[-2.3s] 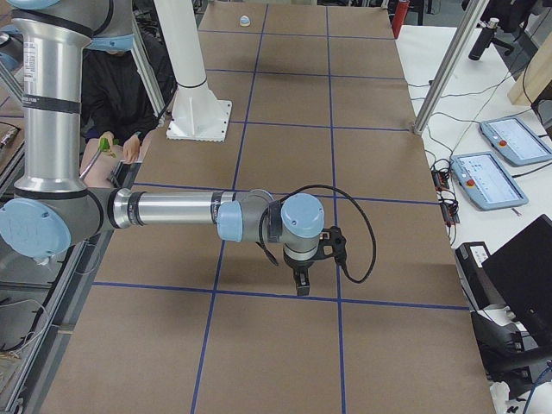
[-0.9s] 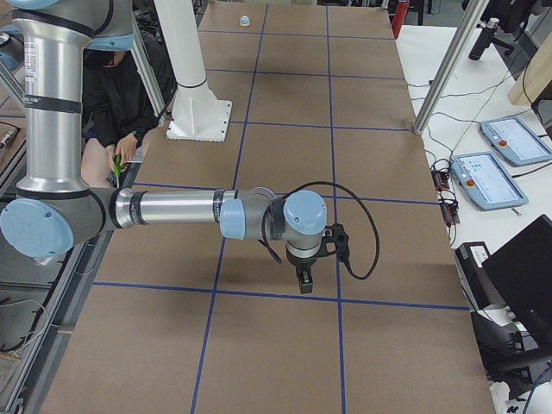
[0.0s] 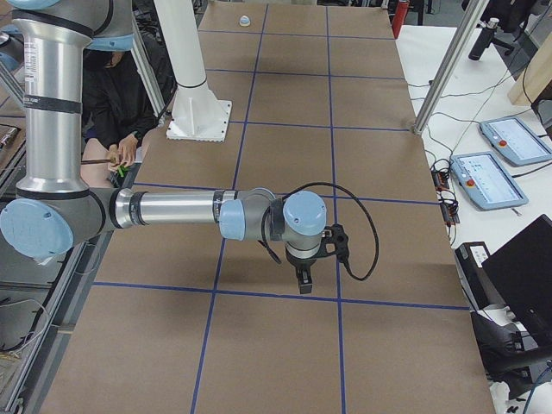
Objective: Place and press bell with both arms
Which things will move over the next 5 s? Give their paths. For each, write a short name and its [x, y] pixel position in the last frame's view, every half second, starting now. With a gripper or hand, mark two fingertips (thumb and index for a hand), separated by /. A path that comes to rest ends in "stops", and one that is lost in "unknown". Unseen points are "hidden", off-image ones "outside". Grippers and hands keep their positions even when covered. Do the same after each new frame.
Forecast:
hand on the right: [119, 156]/[123, 165] [118, 154]/[119, 162] [116, 151]/[115, 158] [115, 148]/[111, 155] stops
robot's left gripper: outside outside outside/[265, 13] [241, 11]/[256, 19] [237, 15]/[252, 19] [236, 20]/[250, 22] stops
robot's right gripper: [298, 255]/[303, 286] [298, 255]/[304, 285] [299, 253]/[305, 283] [300, 252]/[306, 282] [300, 251]/[306, 281] [301, 249]/[307, 279] [301, 247]/[307, 277] stops

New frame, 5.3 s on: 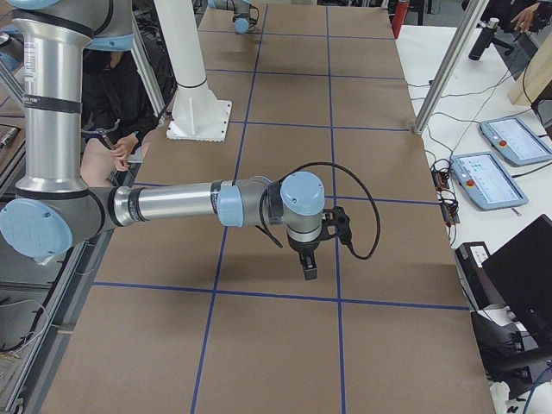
small blue and white bell: hidden hidden hidden hidden hidden hidden hidden [320, 22] [330, 34] [338, 56] [336, 79]
robot's left gripper: [237, 21]/[250, 23] [237, 21]/[250, 23] [237, 22]/[246, 23] [237, 14]/[247, 16] [236, 3]/[245, 7] [239, 1]/[249, 7] [267, 11]/[275, 18] [302, 13]/[308, 22] [326, 26]/[331, 35] [338, 58]/[339, 65] [342, 83]/[341, 89]

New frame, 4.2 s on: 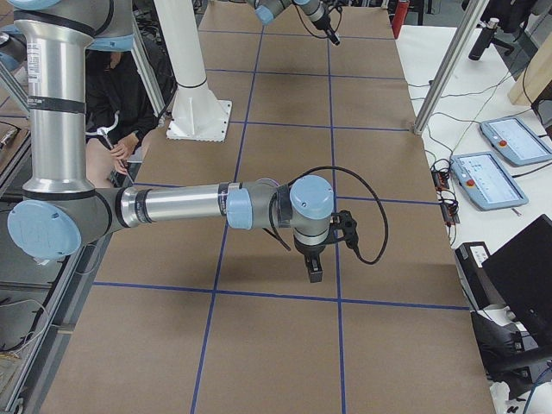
small blue and white bell: [336, 41] [339, 65] [333, 87] [329, 103] [327, 114] [327, 119] [326, 122] [324, 123] [322, 124] [321, 125] hidden
robot's left gripper: [332, 39]/[336, 47] [341, 68]/[341, 75] [338, 88]/[337, 94] [331, 103]/[329, 110] [331, 113]/[330, 121] [329, 117]/[328, 125] [330, 118]/[329, 126] [330, 115]/[328, 127] [343, 107]/[341, 118] [358, 86]/[356, 96] [358, 58]/[357, 66]
robot's right gripper: [306, 245]/[313, 275] [306, 247]/[313, 277] [306, 247]/[312, 277] [306, 247]/[312, 278] [306, 248]/[312, 278] [306, 248]/[312, 278] [307, 247]/[313, 277] [308, 246]/[314, 277] [310, 241]/[317, 271] [316, 223]/[319, 253] [335, 188]/[341, 213]

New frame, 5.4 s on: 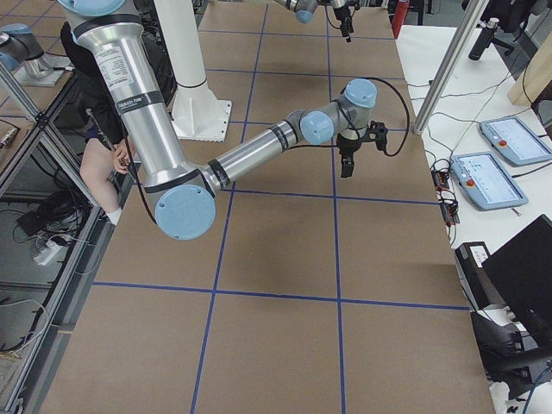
robot's left gripper: [350, 38]/[348, 46] [342, 11]/[338, 21] [335, 1]/[330, 11] [331, 1]/[326, 10] [331, 0]/[325, 10] stops
robot's right gripper: [342, 157]/[344, 179] [333, 139]/[333, 157] [328, 126]/[327, 143] [325, 119]/[324, 125] [324, 114]/[324, 114] [323, 115]/[323, 115] [323, 118]/[323, 118] [322, 119]/[322, 119] [322, 121]/[322, 121] [322, 122]/[322, 122] [328, 109]/[328, 109]

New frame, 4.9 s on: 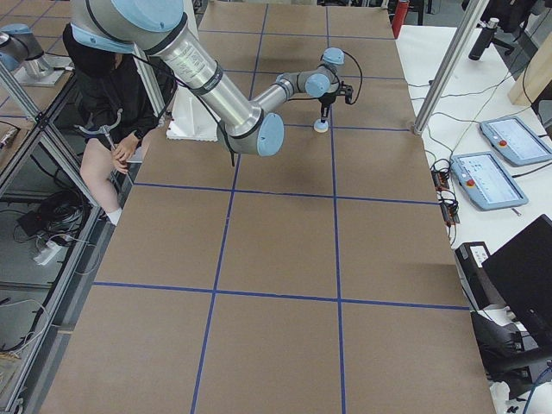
robot's left gripper: outside/[322, 8] outside/[322, 5] outside outside outside outside stops
robot's right gripper: [326, 114]/[326, 114] [335, 105]/[334, 112] [338, 126]/[339, 143] [339, 170]/[345, 190] [317, 226]/[323, 253] [286, 255]/[289, 286] [282, 258]/[283, 289] [288, 255]/[291, 285] stops

